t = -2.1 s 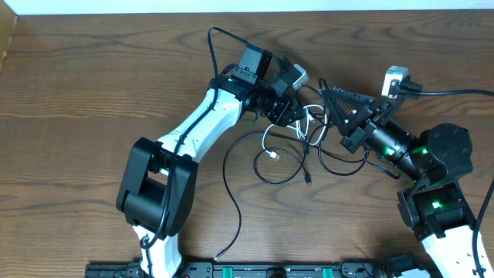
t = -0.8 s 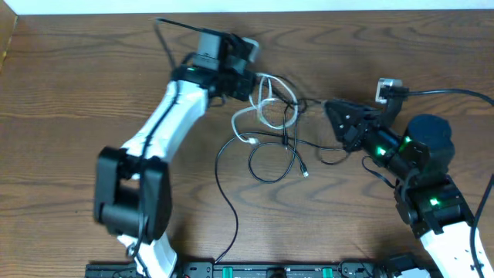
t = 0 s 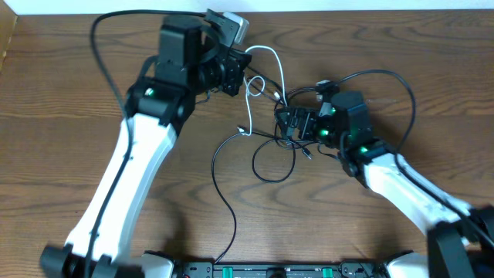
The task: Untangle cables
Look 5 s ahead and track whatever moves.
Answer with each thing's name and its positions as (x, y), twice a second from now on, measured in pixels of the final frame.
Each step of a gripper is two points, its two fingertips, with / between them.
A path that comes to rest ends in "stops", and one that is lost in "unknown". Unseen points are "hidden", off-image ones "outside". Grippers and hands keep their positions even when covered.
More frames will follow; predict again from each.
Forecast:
white USB cable: (261, 83) (261, 87) (268, 94) (311, 102) (284, 98) (280, 102) (285, 107) (287, 103) (289, 108) (288, 115) (287, 125)
black USB cable with silver tip: (260, 151) (261, 153) (267, 152) (291, 147) (276, 147) (268, 142) (264, 136) (266, 134) (267, 139) (269, 145) (271, 146)
black USB cable: (279, 124) (280, 128) (287, 127) (307, 120) (285, 118) (281, 114) (283, 109) (284, 106) (285, 110) (286, 116) (286, 115)
robot's left gripper: (249, 55)/(250, 56) (250, 56)/(252, 57) (216, 55)/(217, 56) (142, 37)/(144, 38) (172, 30)/(189, 36) (240, 50)/(255, 59) (276, 67)/(290, 78) (285, 72)/(298, 85) (297, 83)/(309, 95) (294, 81)/(306, 93) (290, 81)/(304, 96)
robot's right gripper: (276, 112)/(303, 114) (266, 108)/(289, 109) (297, 106)/(297, 106) (357, 118)/(357, 118) (313, 98)/(313, 98) (311, 79)/(311, 79) (313, 80)/(313, 80) (316, 73)/(316, 73) (316, 74)/(316, 74) (318, 75)/(318, 75) (315, 96)/(333, 101)

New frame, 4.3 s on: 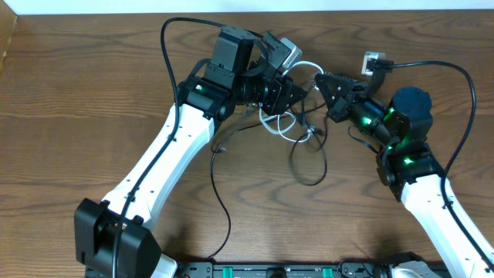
white USB cable: (288, 110) (288, 120) (287, 130) (285, 136) (282, 138) (279, 138) (279, 136) (280, 135) (281, 134) (279, 136) (278, 137)
black USB cable with silver tip: (269, 144) (271, 146) (272, 147) (273, 147) (272, 146) (270, 142) (274, 142) (282, 146) (289, 150) stops
black USB cable: (286, 116) (286, 115) (286, 115) (285, 114) (284, 113) (283, 108) (285, 107) (288, 112) (292, 115) (296, 114) (299, 112)
robot's left gripper: (294, 81)/(306, 93) (290, 82)/(305, 96) (287, 79)/(302, 94) (279, 71)/(296, 86) (278, 71)/(295, 86) (278, 71)/(295, 87) (274, 71)/(292, 86) (274, 71)/(292, 86) (255, 58)/(275, 73) stops
robot's right gripper: (317, 77)/(317, 77) (318, 81)/(318, 81) (311, 102)/(334, 109) (290, 120)/(305, 126) (292, 120)/(294, 121) (288, 100)/(288, 100) (354, 79)/(354, 79) (347, 112)/(347, 112) (291, 123)/(315, 126) (277, 118)/(306, 119) (298, 126)/(331, 131)

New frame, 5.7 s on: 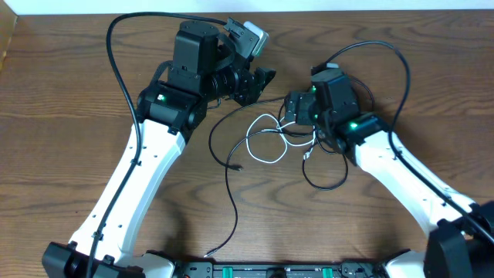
white USB cable: (278, 137) (278, 137) (278, 137) (278, 137) (275, 136) (269, 131) (276, 118) (293, 106) (312, 97) (330, 88) (371, 98)
black USB cable with silver tip: (290, 151) (290, 151) (290, 151) (290, 151) (288, 149) (285, 145) (284, 136) (284, 134) (286, 138) (288, 141) (289, 143)
black USB cable: (302, 111) (302, 111) (302, 111) (302, 111) (302, 111) (302, 109) (293, 104) (290, 102) (295, 101) (300, 101) (302, 102)
robot's left gripper: (255, 58)/(274, 73) (255, 58)/(274, 73) (255, 58)/(274, 73) (255, 58)/(274, 73) (255, 58)/(274, 73) (239, 49)/(261, 64) (218, 42)/(243, 54) (215, 41)/(241, 53) (215, 40)/(241, 53) (221, 42)/(246, 55) (220, 42)/(246, 55)
robot's right gripper: (285, 100)/(319, 102) (272, 122)/(306, 124) (270, 120)/(303, 125) (270, 119)/(296, 125) (283, 118)/(283, 118) (284, 92)/(284, 92) (299, 56)/(299, 56) outside (334, 12)/(334, 12) outside outside

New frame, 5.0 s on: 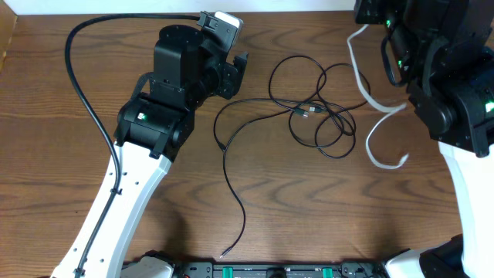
white USB cable: (374, 100) (327, 68) (401, 88) (443, 101) (424, 95) (456, 141) (488, 208) (473, 193) (474, 188) (473, 161) (472, 134)

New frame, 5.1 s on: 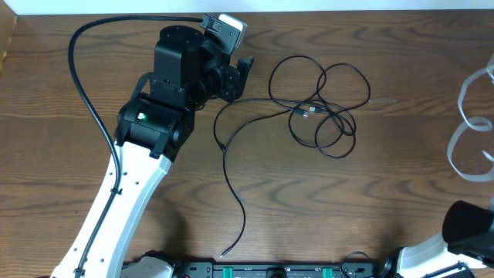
white USB cable: (472, 127) (438, 97) (404, 67) (376, 41) (366, 35) (360, 32) (368, 41) (378, 49) (406, 59) (432, 66) (429, 59)
robot's right gripper: outside outside outside outside outside outside (421, 23)/(421, 23) (450, 46)/(450, 46) outside outside (472, 45)/(472, 45)

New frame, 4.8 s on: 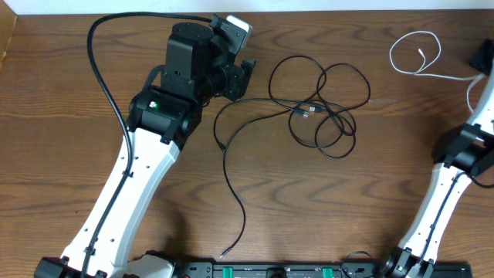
white USB cable: (431, 64) (429, 57) (429, 55) (427, 53) (426, 49) stops
robot's left gripper: (230, 49)/(254, 62) (229, 53)/(253, 66) (229, 53)/(253, 67) (229, 56)/(252, 70) (228, 58)/(251, 72) (224, 54)/(249, 69) (215, 42)/(242, 58) (207, 38)/(236, 54) (205, 37)/(234, 53) (205, 37)/(234, 53) (199, 36)/(230, 54)
robot's right gripper: (491, 67)/(491, 67) (475, 34)/(475, 34) (481, 29)/(481, 29) (463, 23)/(475, 27) (450, 19)/(483, 33) outside outside/(444, 9) (338, 30)/(382, 37) (328, 78)/(363, 79) (319, 106)/(353, 103) (311, 126)/(342, 120)

